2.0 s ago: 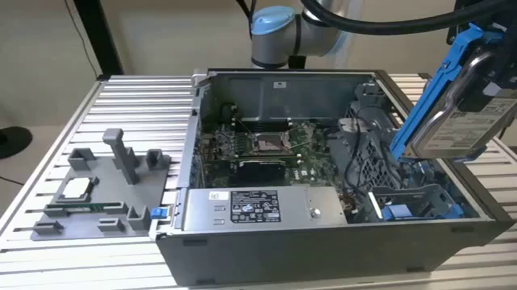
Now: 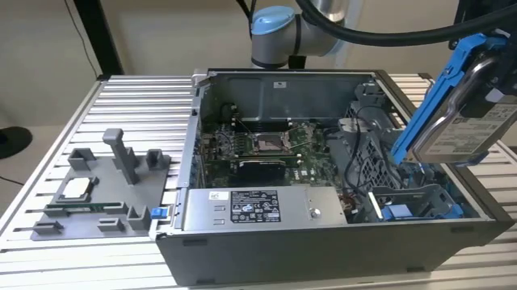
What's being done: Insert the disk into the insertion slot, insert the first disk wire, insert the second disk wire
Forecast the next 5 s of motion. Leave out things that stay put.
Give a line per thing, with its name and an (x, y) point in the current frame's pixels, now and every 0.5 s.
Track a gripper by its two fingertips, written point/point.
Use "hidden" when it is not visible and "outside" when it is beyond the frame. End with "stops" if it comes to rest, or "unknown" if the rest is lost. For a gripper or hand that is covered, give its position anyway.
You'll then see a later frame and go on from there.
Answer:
hard disk in blue caddy: (461, 105) (457, 110) (453, 116) (450, 121) (449, 122) (449, 122) (448, 123) (445, 129) (442, 134) (439, 139) (436, 144)
gripper: (460, 108)/(460, 108) (456, 114)/(456, 114) (453, 121)/(453, 121) (451, 125)/(451, 125) (451, 125)/(451, 125) (451, 126)/(451, 126) (450, 127)/(450, 127) (447, 131)/(447, 131) (444, 137)/(444, 137) (445, 142)/(445, 142) (442, 146)/(442, 146)

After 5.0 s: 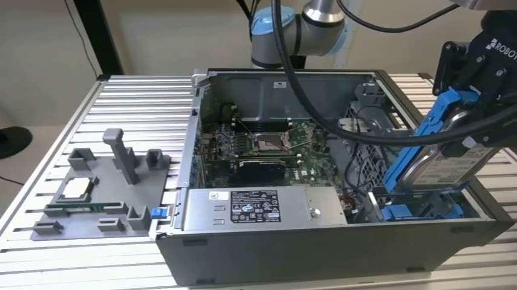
hard disk in blue caddy: (436, 144) (433, 149) (430, 154) (427, 159) (425, 163) (423, 166) (421, 169) (413, 185) (406, 200) (398, 215) (397, 218)
gripper: (442, 146)/(442, 146) (439, 151)/(439, 151) (436, 156)/(436, 156) (432, 160)/(432, 160) (430, 163)/(430, 163) (428, 166)/(428, 166) (425, 170)/(425, 170) (422, 173)/(422, 173) (420, 166)/(428, 178) (411, 143)/(448, 194) (413, 140)/(451, 191)

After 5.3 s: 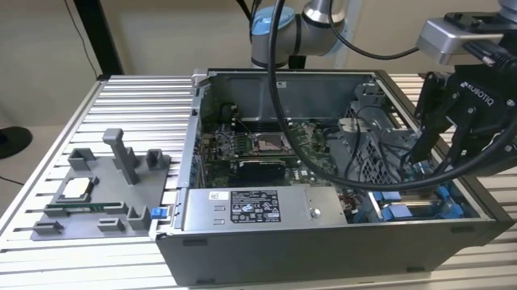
gripper: (413, 139)/(452, 189) (416, 135)/(456, 185) (413, 131)/(452, 179) (413, 134)/(455, 181) (413, 134)/(456, 178) (411, 130)/(453, 172) (409, 129)/(452, 169) (407, 130)/(450, 167) stops

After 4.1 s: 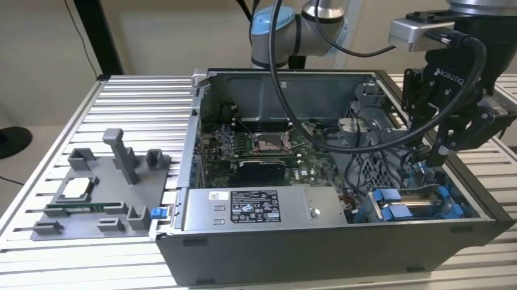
gripper: (405, 131)/(448, 168) (405, 132)/(449, 168) (404, 132)/(449, 168) (404, 132)/(449, 168) (404, 132)/(450, 168) (404, 132)/(449, 168) (404, 132)/(448, 168) (404, 132)/(449, 168) (404, 132)/(449, 168) (404, 132)/(449, 168) (421, 155)/(421, 155)

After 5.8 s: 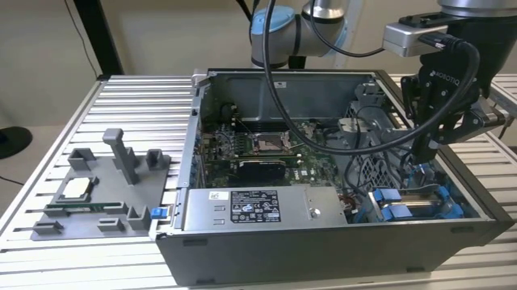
black disk wire with connector: (393, 147) (393, 147) (394, 148) (397, 150) (399, 152) (401, 154) (402, 155) (401, 154) (399, 152) stops
gripper: (421, 155)/(421, 155) (421, 155)/(421, 155) (424, 157)/(424, 157) (428, 162)/(428, 162) (434, 168)/(434, 168) (439, 174)/(439, 174) (441, 177)/(441, 177) (439, 174)/(439, 174) (433, 168)/(433, 168) (427, 161)/(427, 161) (428, 162)/(428, 162)

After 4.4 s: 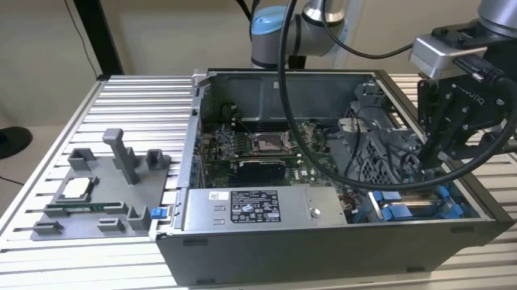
gripper: (428, 162)/(428, 162) (428, 162)/(428, 162) (427, 163)/(427, 163) (422, 165)/(422, 165) (420, 166)/(420, 166) (423, 166)/(423, 166) (430, 166)/(430, 166) (437, 167)/(437, 167) (442, 168)/(442, 168) stops

